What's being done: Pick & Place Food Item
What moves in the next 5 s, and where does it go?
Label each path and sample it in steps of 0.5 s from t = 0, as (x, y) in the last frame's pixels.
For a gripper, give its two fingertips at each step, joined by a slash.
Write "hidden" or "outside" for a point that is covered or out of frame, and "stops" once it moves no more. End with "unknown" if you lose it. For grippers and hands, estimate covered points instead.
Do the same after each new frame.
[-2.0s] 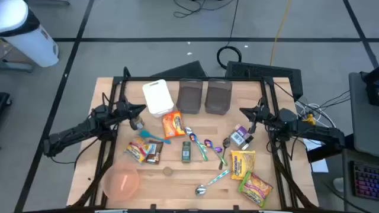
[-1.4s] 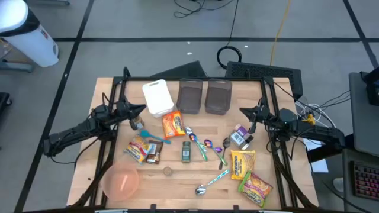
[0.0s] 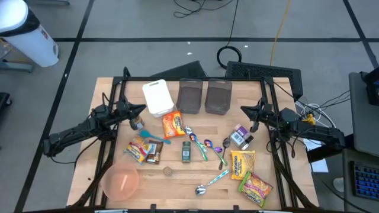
robot's left gripper: (147, 106)/(147, 107) (145, 103)/(145, 104) (143, 101)/(144, 102) (135, 90)/(138, 98) (133, 89)/(136, 97) (131, 90)/(136, 99) (132, 91)/(138, 101) (128, 98)/(135, 108) (126, 105)/(134, 113) (123, 107)/(134, 117) (126, 114)/(135, 123)
robot's right gripper: (240, 108)/(240, 108) (240, 108)/(240, 108) (241, 107)/(241, 107) (244, 102)/(245, 99) (231, 111)/(233, 102) (230, 114)/(231, 106) (233, 114)/(234, 104) (233, 114)/(234, 104) (233, 118)/(232, 108) stops

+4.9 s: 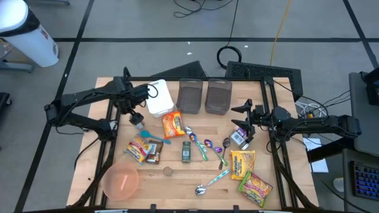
robot's left gripper: (124, 113)/(134, 123) (130, 114)/(139, 123) (129, 113)/(139, 123) (129, 117)/(138, 126) (132, 118)/(140, 127) (134, 119)/(142, 128) (134, 119)/(141, 128) (131, 119)/(139, 128) (132, 117)/(140, 125) (131, 118)/(138, 125) (130, 118)/(136, 126)

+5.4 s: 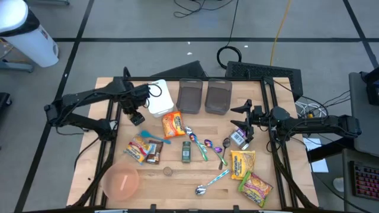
spice jar with tan lid: (136, 116) (144, 111) (152, 107) (166, 102) (176, 102) (180, 104) (182, 105) (182, 104) (180, 104) (181, 103) (186, 105)
robot's left gripper: (130, 114)/(135, 121) (136, 100)/(142, 109) (147, 98)/(152, 107) (162, 97)/(165, 107) (175, 95)/(176, 106) (177, 98)/(178, 110) (181, 99)/(182, 110) (175, 99)/(176, 111) (174, 99)/(175, 110) (175, 97)/(177, 108) (182, 101)/(183, 113)
robot's right gripper: (231, 120)/(230, 110) (232, 119)/(232, 108) (232, 118)/(232, 107) (214, 123)/(214, 111) (198, 116)/(199, 105) (187, 115)/(187, 104) (187, 111)/(188, 100) (187, 110)/(188, 100) (188, 109)/(188, 105) (187, 114)/(188, 101) (187, 113)/(188, 99)

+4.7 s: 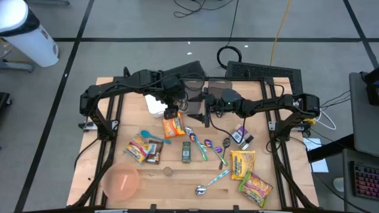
spice jar with tan lid: (182, 103) (188, 106) (191, 106) (192, 106) (192, 106) (192, 104) (190, 103) (189, 102) (189, 96) (193, 92) (195, 94)
robot's left gripper: (177, 97)/(178, 109) (183, 102)/(184, 113) (188, 102)/(188, 113) (189, 103)/(189, 114) (189, 102)/(189, 114) (188, 96)/(189, 108) (186, 88)/(187, 102) (188, 88)/(190, 103) (175, 77)/(177, 92) (181, 87)/(183, 100) (185, 86)/(186, 98)
robot's right gripper: (187, 115)/(188, 101) (188, 114)/(189, 101) (187, 114)/(188, 101) (187, 114)/(188, 102) (187, 114)/(188, 103) (187, 109)/(188, 99) (187, 106)/(188, 95) (187, 108)/(189, 98) (189, 101)/(190, 91) (193, 99)/(192, 88) (194, 100)/(193, 89)

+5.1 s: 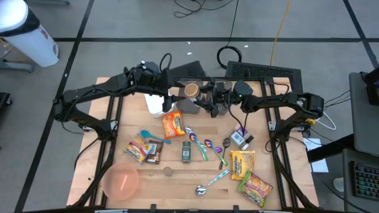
spice jar with tan lid: (195, 94) (196, 95) (196, 96) (198, 96) (200, 97) (201, 97) (201, 98) (201, 98) (201, 99) stops
robot's left gripper: (185, 87)/(186, 97) (189, 85)/(189, 93) (194, 85)/(194, 93) (182, 83)/(183, 90) (185, 99)/(186, 106) (186, 86)/(189, 92) (188, 91)/(190, 102) (195, 94)/(197, 107) (202, 97)/(202, 110) (205, 100)/(206, 110) (206, 101)/(206, 113)
robot's right gripper: (194, 100)/(193, 89) (194, 100)/(193, 89) (194, 102)/(193, 91) (196, 99)/(195, 88) (199, 100)/(198, 89) (199, 102)/(198, 92) (199, 103)/(198, 93) (199, 104)/(197, 94) (199, 106)/(197, 95) stops

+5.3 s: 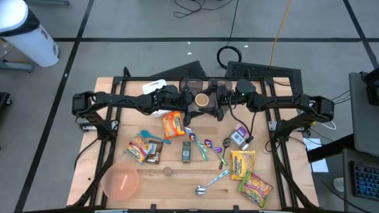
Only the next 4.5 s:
spice jar with tan lid: (201, 102) (198, 103) (194, 103) (192, 103) (192, 103) (192, 103) (192, 103) (202, 88) (212, 76) (216, 75)
robot's left gripper: (203, 102)/(204, 113) (196, 103)/(197, 114) (192, 100)/(193, 110) (191, 101)/(193, 112) (191, 100)/(193, 111) (191, 101)/(192, 112) (191, 99)/(192, 112) (179, 98)/(180, 111) (180, 107)/(180, 119) (183, 109)/(182, 120)
robot's right gripper: (199, 108)/(197, 93) (200, 107)/(199, 92) (196, 106)/(195, 91) (193, 107)/(192, 93) (192, 108)/(191, 94) (192, 108)/(191, 97) (193, 107)/(192, 95) (205, 91)/(207, 80) (214, 79)/(217, 69) (214, 76)/(217, 67)

